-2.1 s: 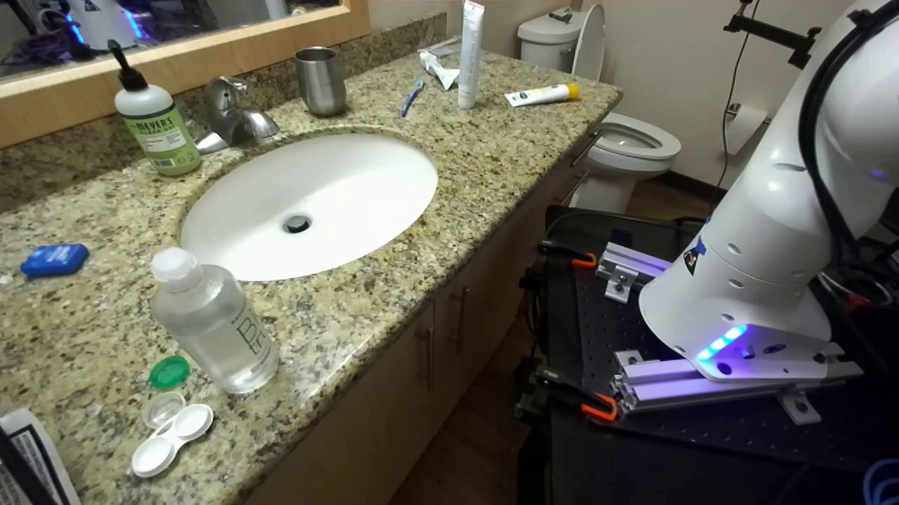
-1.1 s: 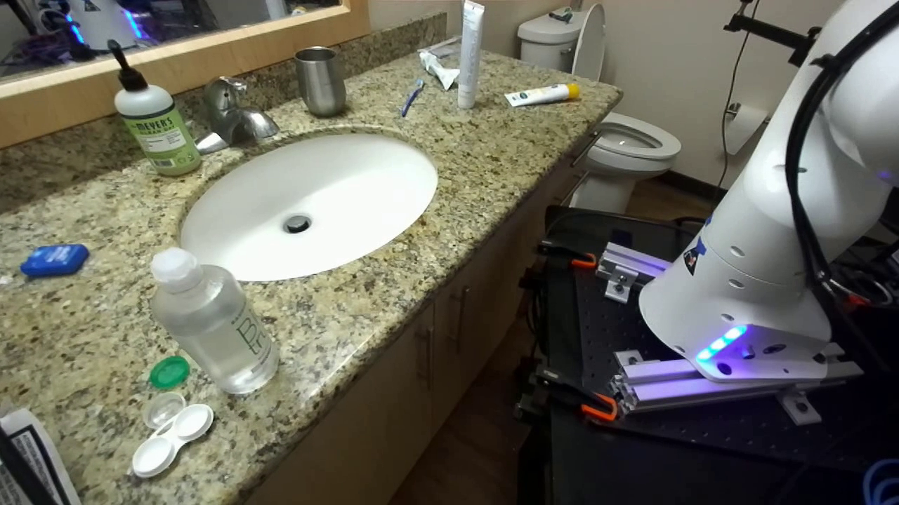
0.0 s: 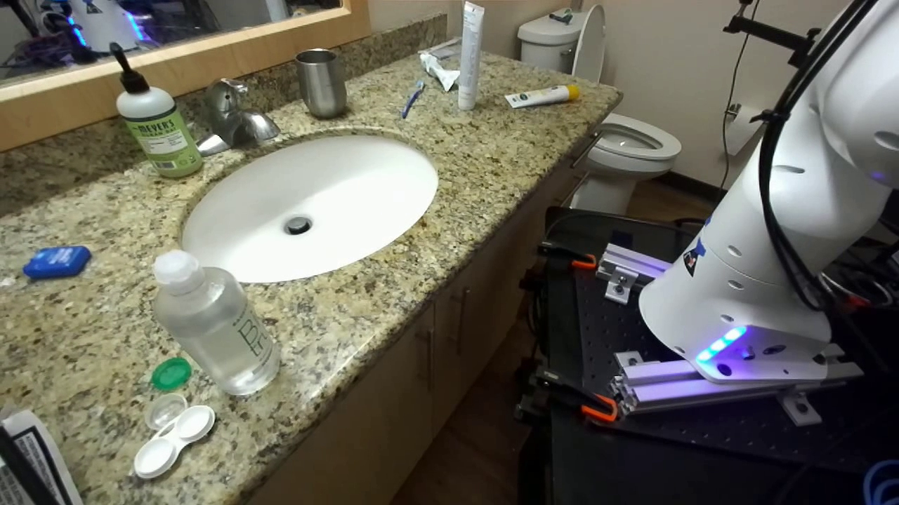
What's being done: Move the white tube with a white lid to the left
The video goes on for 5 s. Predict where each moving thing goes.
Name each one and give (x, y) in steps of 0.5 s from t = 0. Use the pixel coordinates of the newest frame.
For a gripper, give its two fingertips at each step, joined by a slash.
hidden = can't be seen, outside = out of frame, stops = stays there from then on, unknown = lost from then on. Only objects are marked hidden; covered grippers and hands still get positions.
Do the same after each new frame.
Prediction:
white tube with white lid: (469, 56) (469, 56) (469, 56) (469, 56) (469, 56) (469, 56) (470, 56) (459, 48) (423, 24) (456, 12) (386, 59)
black robot gripper: outside outside outside (464, 7)/(510, 0) (455, 13)/(502, 2) (456, 16)/(498, 6) (464, 23)/(488, 17) (469, 29)/(480, 27) outside outside outside

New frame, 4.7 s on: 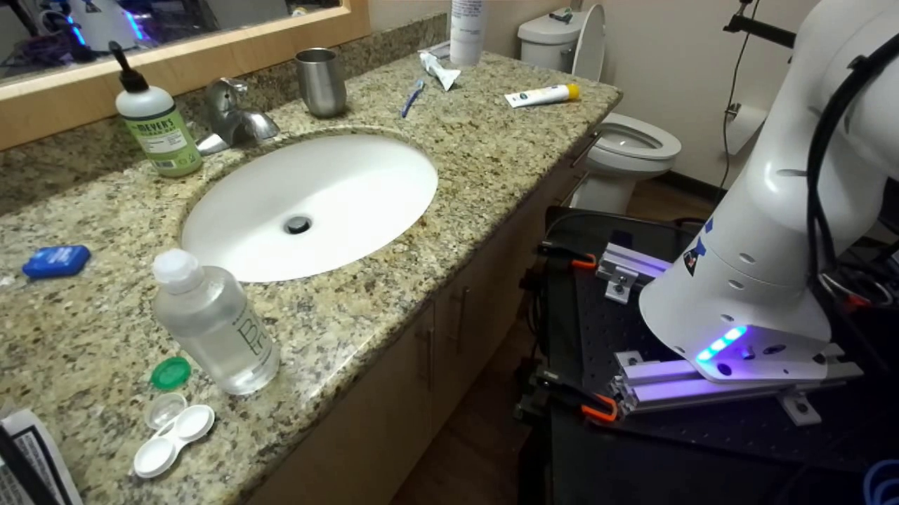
white tube with white lid: (466, 8) (345, 84) (228, 150) (135, 156) (48, 163) (12, 164) (34, 174) (57, 228) (94, 275) (76, 290) (67, 266)
black robot gripper: outside outside (217, 96)/(225, 84) (106, 101)/(133, 90) (24, 104)/(65, 94) outside outside (20, 189)/(36, 184) (46, 227)/(73, 218) (39, 255)/(71, 244) (25, 235)/(55, 222)

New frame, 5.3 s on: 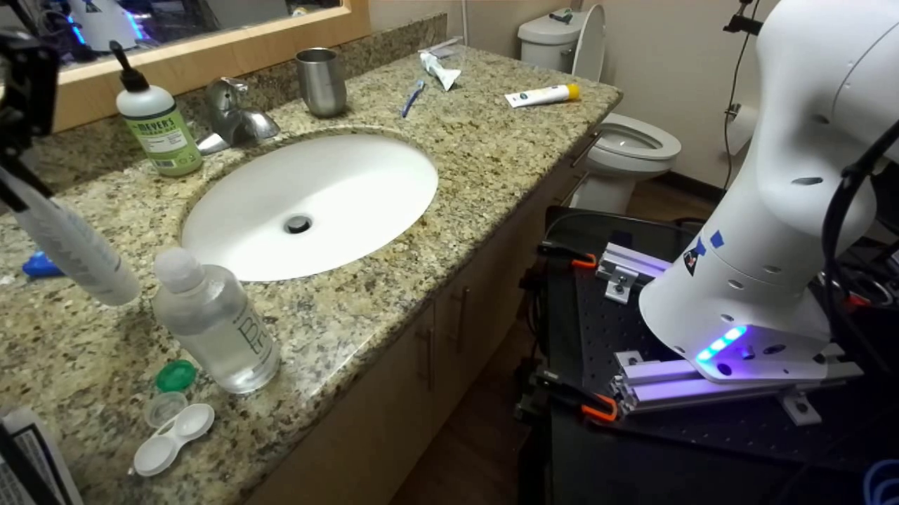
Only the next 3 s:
white tube with white lid: (72, 240) (55, 233) (35, 273) (30, 289) (14, 287) (25, 274) (25, 274)

